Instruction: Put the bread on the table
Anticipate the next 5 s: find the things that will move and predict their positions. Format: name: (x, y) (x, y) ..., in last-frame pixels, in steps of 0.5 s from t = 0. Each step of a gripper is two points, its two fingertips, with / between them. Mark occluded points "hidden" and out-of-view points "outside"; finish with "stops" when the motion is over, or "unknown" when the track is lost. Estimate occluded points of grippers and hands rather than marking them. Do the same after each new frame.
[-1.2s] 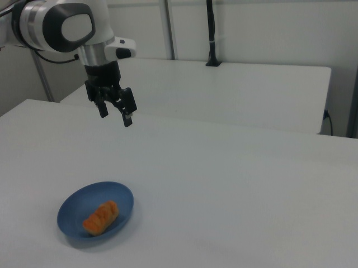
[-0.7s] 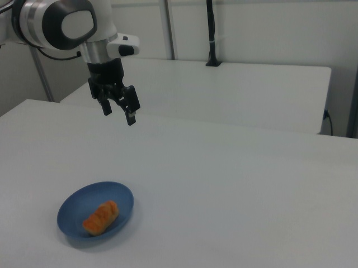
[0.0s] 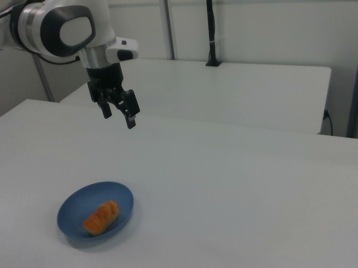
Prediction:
golden bread roll: (101, 218) (101, 218) (101, 218) (100, 218) (99, 218) (97, 218) (97, 205) (86, 186) (36, 176) (1, 171) (0, 176)
gripper: (132, 127)/(110, 118) (122, 150)/(101, 140) (115, 191)/(93, 181) (112, 212)/(90, 202) (111, 219)/(90, 210) (107, 222)/(95, 216) (106, 214)/(96, 210) (105, 185)/(96, 181) (50, 165)/(41, 162) outside outside

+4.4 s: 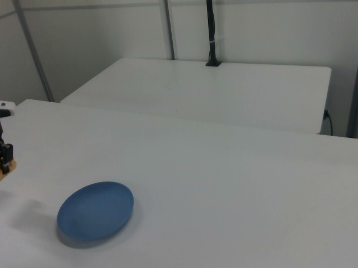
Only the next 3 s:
golden bread roll: (1, 169) (0, 174) (0, 179) (0, 184) stops
gripper: (6, 172)/outside outside outside outside (7, 173)/outside (44, 135)/(25, 130) (114, 131)/(92, 125)

